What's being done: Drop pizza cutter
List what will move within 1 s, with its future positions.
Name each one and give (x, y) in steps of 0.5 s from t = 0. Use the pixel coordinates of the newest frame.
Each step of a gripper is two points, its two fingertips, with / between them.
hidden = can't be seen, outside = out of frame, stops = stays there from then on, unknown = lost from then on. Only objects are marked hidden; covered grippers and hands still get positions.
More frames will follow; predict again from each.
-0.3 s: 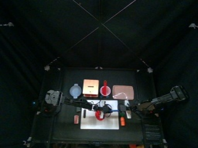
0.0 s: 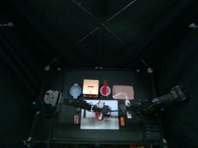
pizza cutter with blue handle and red wheel: (112, 111) (114, 110) (118, 109)
robot's left gripper: (111, 111)/(110, 118) (111, 109)/(109, 117) (103, 106)/(101, 113)
robot's right gripper: (119, 112)/(119, 110) (122, 111)/(122, 109) (122, 112)/(124, 112)

